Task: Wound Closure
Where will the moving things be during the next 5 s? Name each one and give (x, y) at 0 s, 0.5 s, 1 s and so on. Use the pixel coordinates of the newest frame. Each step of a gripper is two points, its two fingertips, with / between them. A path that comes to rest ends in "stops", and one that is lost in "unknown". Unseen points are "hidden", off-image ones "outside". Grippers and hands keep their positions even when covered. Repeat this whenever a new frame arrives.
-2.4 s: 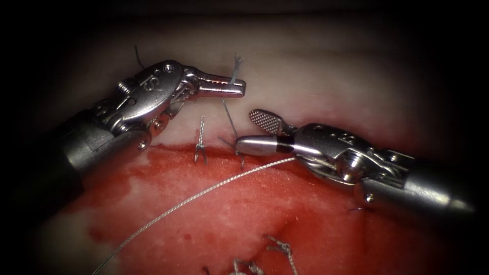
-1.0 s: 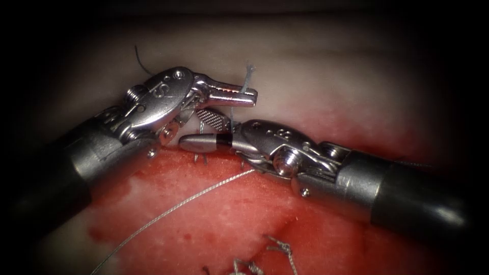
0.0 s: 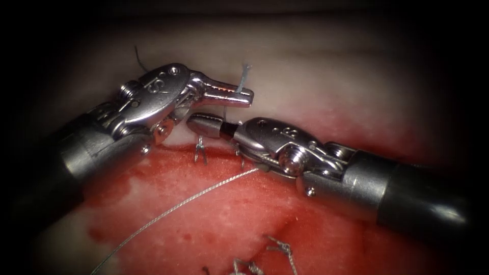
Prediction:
long braided suture thread: (241, 176) (241, 176) (241, 176) (241, 176) (241, 176) (241, 176) (241, 175) (241, 175) (240, 172) (237, 162) (235, 151)
short frayed suture piece: (235, 96) (192, 118) (148, 140) (113, 158) (112, 155) stops
left gripper: (253, 93)/(251, 102) (208, 119)/(201, 135) (162, 144)/(151, 167) (124, 155)/(109, 186) (113, 109)/(96, 153) (102, 63)/(82, 120) (110, 99)/(99, 145) (124, 156)/(122, 183) (140, 197)/(146, 208) (166, 172)/(169, 181) (191, 148)/(192, 153)
right gripper: (190, 117)/(187, 122) (234, 100)/(227, 110) (278, 82)/(267, 98) (313, 69)/(300, 88) (314, 71)/(300, 91) (315, 72)/(301, 93) (314, 73)/(299, 93) (312, 74)/(297, 94) (310, 75)/(296, 94) stops

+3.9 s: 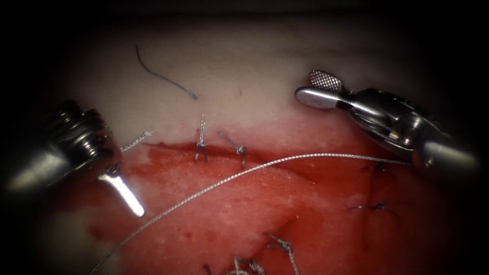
long braided suture thread: (241, 174) (238, 164) (235, 153) (229, 138) (207, 104) (189, 76) (189, 76) (189, 76) (182, 73) (179, 71) (182, 74)
left gripper: (135, 202)/(141, 214) (161, 177)/(164, 186) (186, 153)/(187, 159) (205, 124)/(204, 128) (199, 82)/(198, 85) (194, 47)/(194, 51) (195, 47)/(195, 51) (194, 47)/(194, 51) (187, 43)/(186, 46) stops
right gripper: (310, 75)/(296, 94) (310, 76)/(295, 95) (309, 77)/(295, 96) (297, 86)/(283, 104) (238, 126)/(225, 143) (186, 158)/(176, 172) (168, 160)/(164, 166) (160, 164)/(157, 169) (166, 163)/(164, 167) (167, 163)/(165, 166) (155, 166)/(153, 170)

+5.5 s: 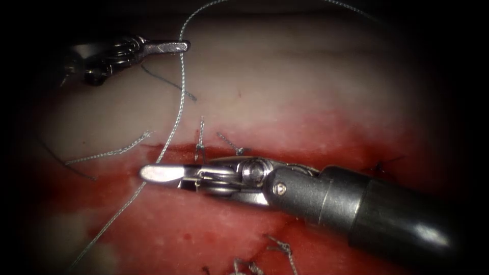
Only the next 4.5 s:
long braided suture thread: (185, 76) (236, 92) (294, 54) (235, 73) (226, 99) (232, 139) (238, 146) (243, 159) (233, 148) (241, 111)
left gripper: (189, 44)/(189, 48) (182, 67)/(157, 75) (177, 134)/(160, 141) (157, 78)/(130, 91) (175, 71)/(153, 93) (208, 110)/(189, 137) (201, 156)/(182, 165) (188, 167)/(186, 170) outside outside
right gripper: (142, 170)/(141, 173) (264, 80)/(263, 84) (373, 31)/(371, 35) (222, 122)/(220, 126) (129, 215)/(128, 219) (85, 260)/(84, 264) (88, 271)/(88, 274) (91, 271)/(91, 274) (193, 218)/(216, 224) (231, 197)/(258, 205)

